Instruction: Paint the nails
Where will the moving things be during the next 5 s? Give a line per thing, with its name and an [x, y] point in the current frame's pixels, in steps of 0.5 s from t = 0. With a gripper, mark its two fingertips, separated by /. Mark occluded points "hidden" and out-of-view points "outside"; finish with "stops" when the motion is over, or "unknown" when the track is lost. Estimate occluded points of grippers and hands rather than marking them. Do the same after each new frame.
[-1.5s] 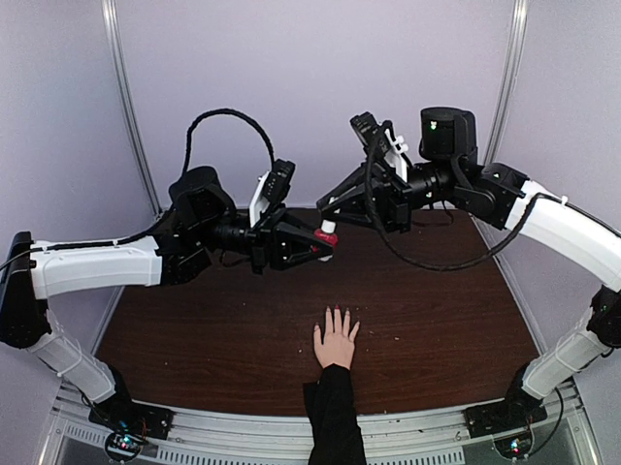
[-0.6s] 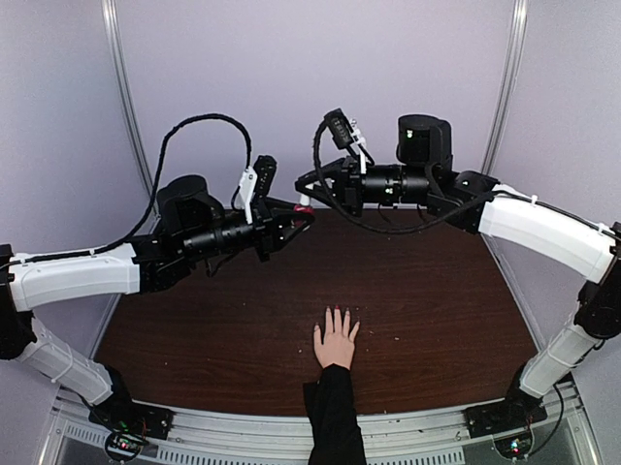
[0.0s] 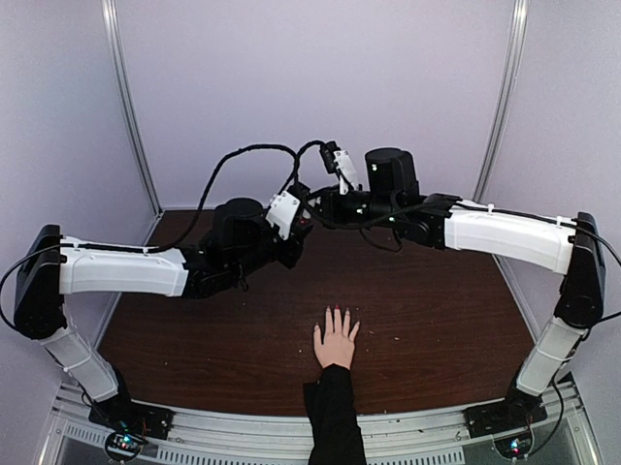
red nail polish bottle with white cap: [305, 215] [308, 207] [311, 200] [315, 203] [320, 219] [326, 235] [327, 236] [325, 225] [317, 209] [312, 203] [313, 204]
robot's left gripper: [304, 221]/[311, 227] [304, 216]/[312, 221] [314, 208]/[321, 214] [321, 213]/[324, 220] [334, 247]/[330, 254] [336, 247]/[330, 253] [337, 247]/[330, 253] [332, 231]/[330, 238] [321, 210]/[324, 216] [311, 209]/[318, 214] [311, 209]/[319, 214]
robot's right gripper: [301, 203]/[305, 202] [302, 201]/[308, 199] [308, 203]/[326, 196] [324, 211]/[330, 195] [338, 222]/[330, 205] [330, 231]/[321, 217] [322, 228]/[320, 224] [319, 216]/[317, 212] [311, 196]/[312, 192] [306, 196]/[309, 194] [298, 204]/[312, 196]

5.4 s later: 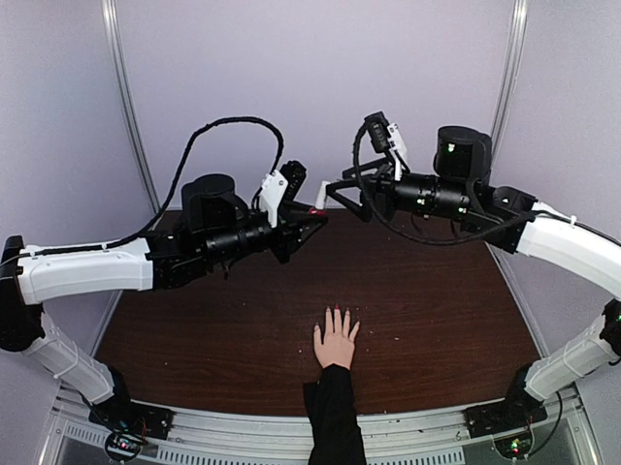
red nail polish bottle with white cap: [318, 207] [330, 229] [329, 226] [326, 219] [317, 212] [317, 209] [326, 220] [333, 232] [333, 234] [328, 222] [322, 212]
robot's left gripper: [319, 212]/[325, 219] [335, 236]/[337, 245] [337, 242]/[337, 250] [329, 222]/[332, 229] [316, 214]/[323, 220] [317, 212]/[325, 218] [330, 217]/[335, 225] [341, 240]/[342, 249] [339, 242]/[339, 251] [334, 228]/[336, 235] [321, 214]/[327, 220]
robot's right gripper: [326, 190]/[342, 177] [332, 222]/[332, 205] [329, 222]/[328, 217] [323, 205]/[324, 201] [314, 198]/[317, 195] [315, 196]/[320, 193] [328, 194]/[336, 181] [328, 216]/[326, 205] [326, 218]/[324, 213] [320, 205]/[320, 201] [314, 192]/[317, 190]

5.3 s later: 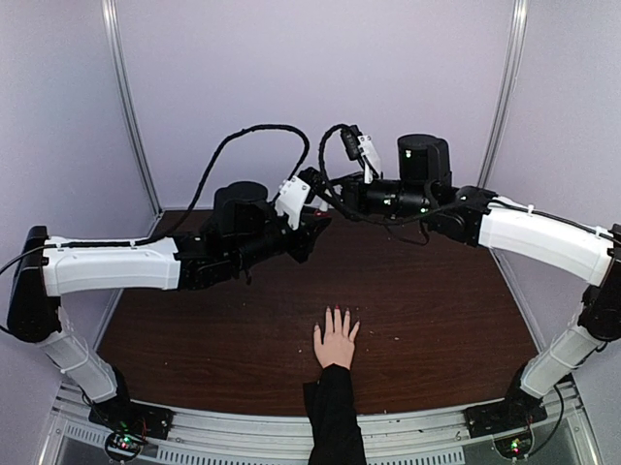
red nail polish bottle with white cap: [320, 210] [319, 202] [325, 207] [331, 216] [333, 218] [333, 211] [325, 202] [318, 197] [315, 199] [316, 197] [327, 209]
robot's left gripper: [319, 213]/[327, 218] [317, 206]/[324, 211] [327, 211]/[331, 217] [338, 223]/[337, 231] [340, 225]/[339, 232] [339, 217]/[340, 225] [329, 208]/[333, 214] [317, 198]/[323, 204] [314, 201]/[322, 207] [316, 201]/[324, 207] [332, 213]/[336, 221]
robot's right gripper: [316, 191]/[320, 190] [323, 193]/[339, 186] [338, 204]/[341, 186] [337, 212]/[331, 198] [333, 208]/[330, 202] [332, 202]/[330, 197] [323, 194]/[323, 190] [313, 187]/[316, 184] [313, 190]/[317, 189] [320, 198]/[338, 188] [337, 208]/[345, 189]

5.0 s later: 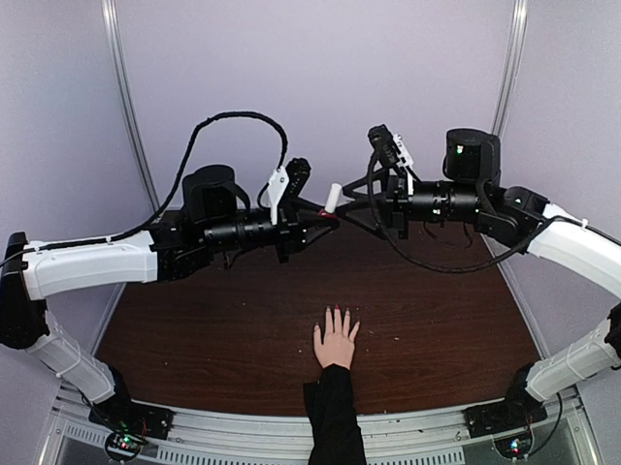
red nail polish bottle with white cap: [328, 210] [336, 231] [337, 232] [336, 220] [324, 202] [321, 199] [323, 198] [324, 203] [333, 223] [333, 224] [332, 218]
robot's left gripper: [333, 215]/[337, 223] [343, 236]/[342, 246] [344, 239]/[343, 248] [341, 225]/[343, 234] [327, 206]/[332, 213] [321, 201]/[329, 207] [324, 199]/[332, 205] [324, 208]/[330, 214] [340, 229]/[340, 237] stops
robot's right gripper: [338, 211]/[344, 192] [339, 220]/[335, 205] [334, 225]/[332, 219] [331, 214]/[331, 209] [319, 195]/[321, 191] [318, 190]/[322, 188] [321, 189]/[328, 186] [341, 182]/[355, 174] [344, 206]/[343, 191] [333, 218]/[329, 207] [331, 214]/[330, 210]

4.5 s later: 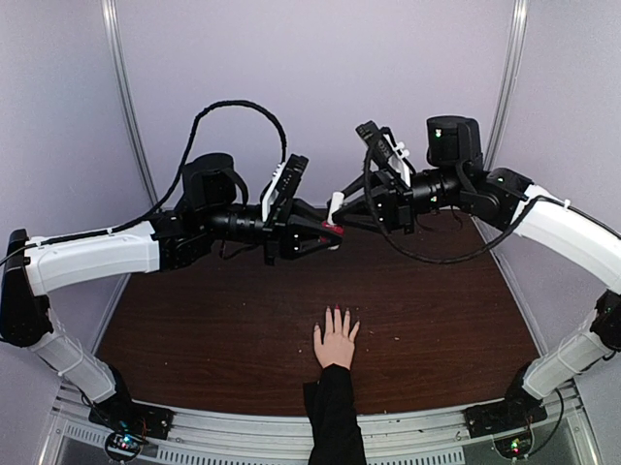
red nail polish bottle with white cap: [333, 224] [332, 217] [330, 210] [324, 202] [319, 210] [320, 212] [319, 212] [339, 219] [374, 255] [379, 275] [363, 278]
robot's left gripper: [341, 230]/[340, 238] [341, 228]/[340, 236] [336, 215]/[338, 222] [326, 204]/[331, 210] [321, 216]/[326, 223] [322, 217]/[327, 224] [320, 218]/[325, 225] [307, 208]/[329, 233] [286, 206]/[315, 229] [278, 208]/[309, 228] [271, 210]/[303, 229]
robot's right gripper: [333, 218]/[329, 208] [331, 214]/[330, 210] [328, 203]/[328, 200] [320, 193]/[322, 190] [319, 201]/[326, 192] [320, 202]/[328, 194] [320, 201]/[322, 199] [341, 191]/[344, 190] [376, 231]/[380, 229] [378, 265]/[382, 263] [360, 269]/[364, 267]

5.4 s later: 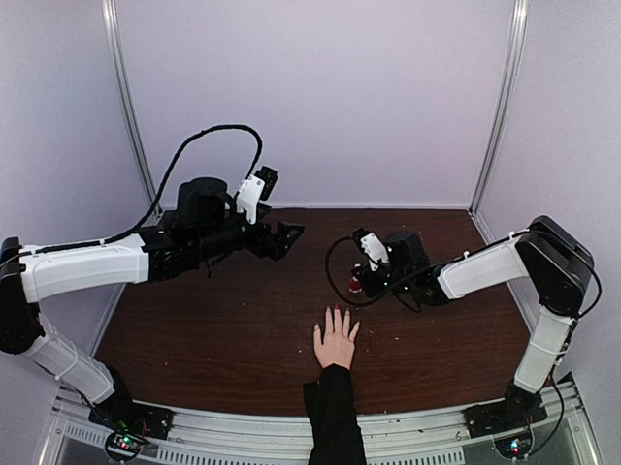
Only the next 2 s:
robot's left gripper: [269, 210]/[302, 229] [269, 210]/[301, 229] [260, 214]/[288, 222] [215, 235]/[243, 233] [201, 266]/[231, 265]
robot's right gripper: [354, 272]/[358, 270] [350, 273]/[362, 267] [349, 240]/[380, 223] [391, 213]/[423, 202] [397, 261]/[427, 254]

